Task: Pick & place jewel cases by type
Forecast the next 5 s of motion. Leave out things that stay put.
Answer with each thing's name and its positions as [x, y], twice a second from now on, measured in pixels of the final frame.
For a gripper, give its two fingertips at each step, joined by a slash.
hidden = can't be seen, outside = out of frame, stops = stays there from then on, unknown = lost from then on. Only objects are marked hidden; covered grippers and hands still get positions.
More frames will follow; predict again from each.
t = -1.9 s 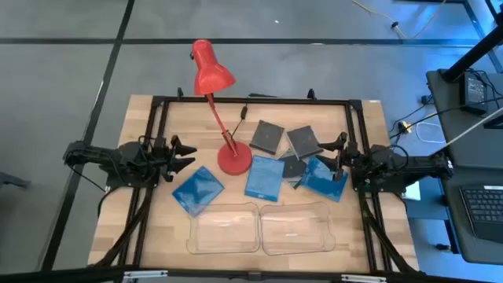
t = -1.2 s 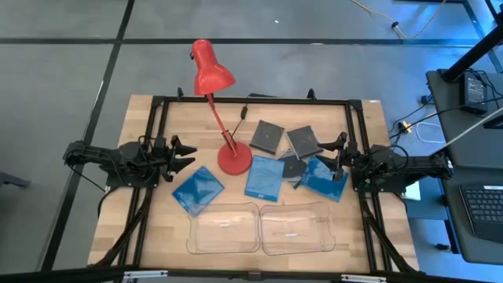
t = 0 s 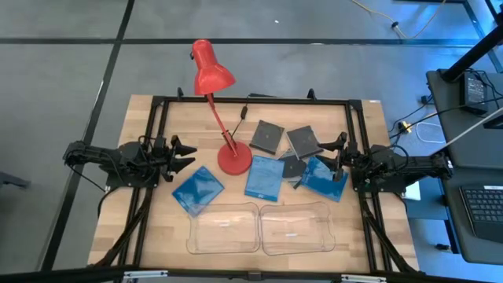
robot's left gripper: [197, 150]/[196, 159] [197, 150]/[196, 159] [197, 150]/[196, 159] [197, 150]/[196, 159] [197, 150]/[196, 159] [197, 150]/[196, 159] [197, 150]/[196, 159] [197, 149]/[196, 159] [194, 141]/[194, 150] [193, 135]/[196, 143] [194, 134]/[197, 142]

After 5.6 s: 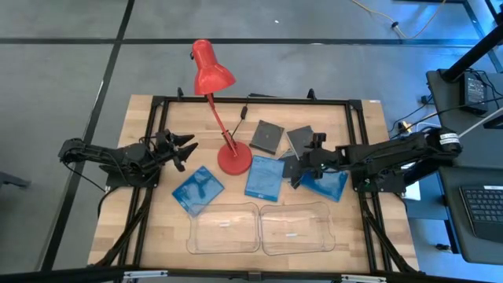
robot's left gripper: [195, 136]/[198, 144] [195, 136]/[198, 144] [195, 136]/[198, 143] [201, 141]/[204, 149] [213, 141]/[216, 150] stops
robot's right gripper: [304, 157]/[305, 147] [305, 158]/[305, 148] [305, 160]/[305, 150] [305, 161]/[305, 151] [308, 161]/[308, 151] [308, 160]/[307, 150] [307, 156]/[306, 147] [307, 155]/[306, 150] [308, 150]/[308, 147] [303, 147]/[303, 144] [298, 144]/[298, 142]

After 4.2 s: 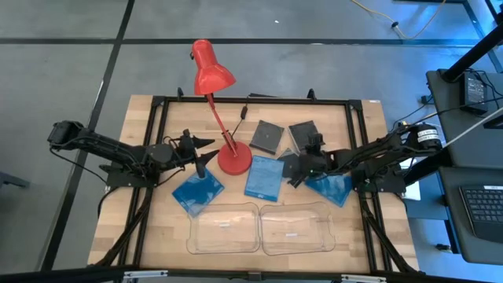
black jewel case: [305, 137] [301, 135] [297, 134] [282, 141] [273, 169] [277, 194] [285, 218] [285, 221] [289, 221] [295, 221] [300, 222]
clear plastic bin: [297, 229] [297, 229] [297, 229] [297, 229] [297, 229] [297, 229] [297, 229] [297, 229] [297, 225] [297, 221] [296, 218]
robot's right gripper: [307, 149]/[307, 146] [302, 145]/[302, 143] [296, 142]/[296, 141] [286, 151]/[286, 150] [280, 183]/[280, 181] [295, 204]/[295, 201] [304, 225]/[304, 223] [308, 225]/[308, 222] [299, 225]/[299, 223] [299, 228]/[299, 226] [308, 214]/[307, 211]

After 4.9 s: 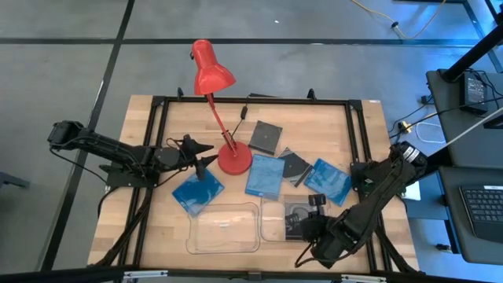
black jewel case: [292, 167] [292, 167] [292, 167] [292, 167] [292, 167] [292, 167] [292, 167] [292, 167] [292, 167] [292, 167] [283, 158]
blue Blu-ray case: [328, 182] [328, 182] [328, 182] [328, 182] [328, 182] [328, 182] [328, 182] [328, 182] [328, 182] [328, 182] [320, 172]
robot's right gripper: [305, 220]/[305, 218] [319, 192]/[319, 190] [323, 173]/[323, 171] [326, 174]/[330, 168] [324, 174]/[332, 167] [332, 174]/[341, 168] [326, 182]/[333, 176] [326, 176]/[332, 169] [321, 178]/[326, 170] [322, 178]/[327, 170] [312, 167]/[318, 160]

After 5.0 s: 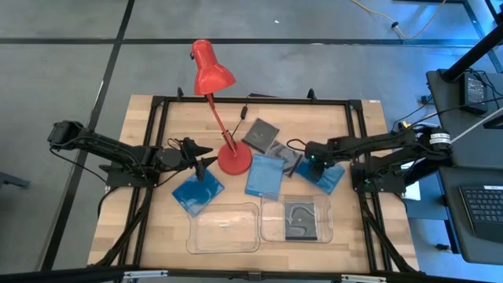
black jewel case: [260, 135] [256, 133] [252, 130] [248, 128] stops
black jewel case: [283, 158] [279, 154] [275, 150] [270, 146] stops
blue Blu-ray case: [320, 172] [315, 168] [311, 164] [307, 160] stops
robot's left gripper: [214, 150]/[218, 157] [214, 149]/[218, 157] [215, 149]/[219, 157] [224, 150]/[226, 159] [254, 156]/[257, 166] [281, 153]/[281, 164] [295, 159]/[293, 169] [294, 160]/[292, 169] [292, 159]/[290, 169] [291, 160]/[289, 169] [289, 157]/[287, 166]
robot's right gripper: [312, 167]/[318, 160] [301, 158]/[306, 150] [295, 156]/[299, 148] [290, 154]/[294, 146] [301, 150]/[308, 143] [308, 152]/[315, 146] [312, 144]/[319, 139] [306, 139]/[313, 135] [306, 140]/[313, 137] [307, 147]/[313, 144] [308, 155]/[312, 152]

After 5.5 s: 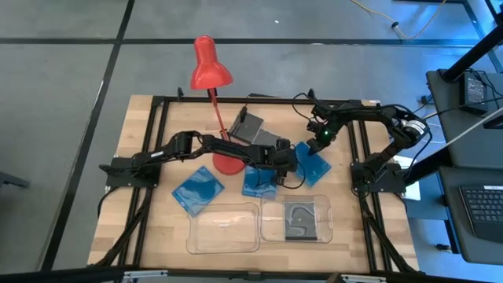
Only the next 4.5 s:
blue Blu-ray case: [307, 164] [303, 166] [303, 167] [299, 164] [292, 166] [275, 184] [258, 202] [243, 210] [228, 210] [223, 211]
robot's left gripper: [288, 155]/[287, 165] [295, 156]/[292, 165] [298, 159]/[295, 164] [295, 161]/[295, 162] [289, 156]/[289, 156] [273, 150]/[273, 151] [246, 194]/[246, 195] [214, 217]/[214, 218] [209, 214]/[209, 215] [216, 211]/[216, 212]
robot's right gripper: [307, 156]/[312, 154] [305, 158]/[310, 156] [305, 159]/[310, 156] [305, 157]/[309, 154] [309, 132]/[315, 127] [314, 129]/[321, 124] [313, 132]/[319, 126] [314, 130]/[321, 125] stops

